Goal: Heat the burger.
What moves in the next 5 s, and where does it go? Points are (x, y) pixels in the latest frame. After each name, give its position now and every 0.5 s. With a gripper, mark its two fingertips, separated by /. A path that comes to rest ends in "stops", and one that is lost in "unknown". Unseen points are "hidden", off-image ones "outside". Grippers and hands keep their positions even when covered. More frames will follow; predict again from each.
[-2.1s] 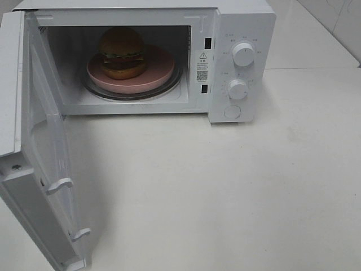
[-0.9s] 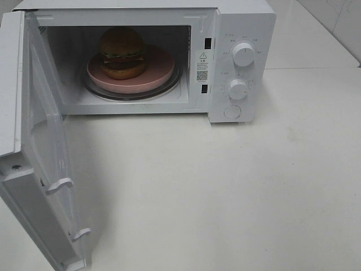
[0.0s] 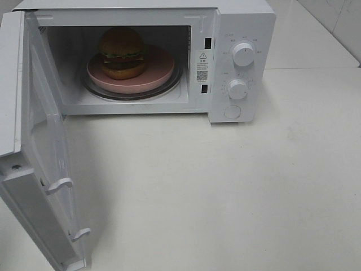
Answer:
white microwave door: (37, 141) (37, 141) (37, 141) (42, 139) (68, 126) (94, 114) (105, 99) (114, 82) (121, 69) stops
left gripper: outside outside outside outside outside (16, 99)/(70, 102) (54, 86)/(107, 86) (102, 69)/(154, 66) (141, 55)/(192, 51) (141, 53)/(193, 54) (204, 86)/(255, 88)

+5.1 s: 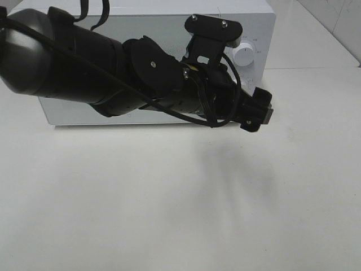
left gripper: (217, 93)/(267, 95) (193, 125)/(239, 146) (96, 123)/(147, 129) (16, 93)/(54, 99) outside outside outside outside outside outside outside

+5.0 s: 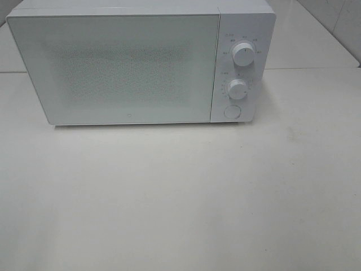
right gripper: outside outside outside outside outside (323, 53)/(360, 55) (296, 71)/(350, 73) (250, 94)/(305, 92) (226, 97)/(280, 95) (222, 89)/(272, 88) (217, 85)/(265, 85)

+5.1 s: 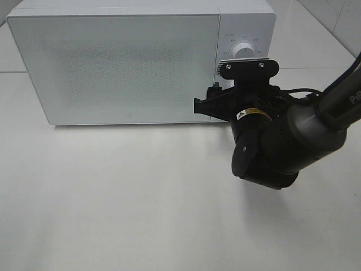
right gripper: (216, 85)/(263, 85) (214, 86)/(261, 85) (218, 86)/(256, 86) (226, 86)/(249, 88) (230, 84)/(245, 93) (237, 81)/(239, 97) (240, 80)/(235, 98) (241, 80)/(235, 99) (236, 76)/(229, 106) (227, 68)/(229, 108) (231, 80)/(237, 95)

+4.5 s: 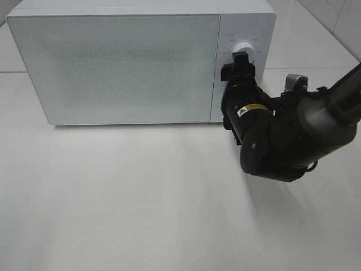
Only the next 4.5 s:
right gripper: (227, 68)/(229, 108) (231, 80)/(237, 95) (235, 92)/(246, 81) (266, 111)/(282, 92) (338, 140)/(360, 141) outside outside outside outside outside

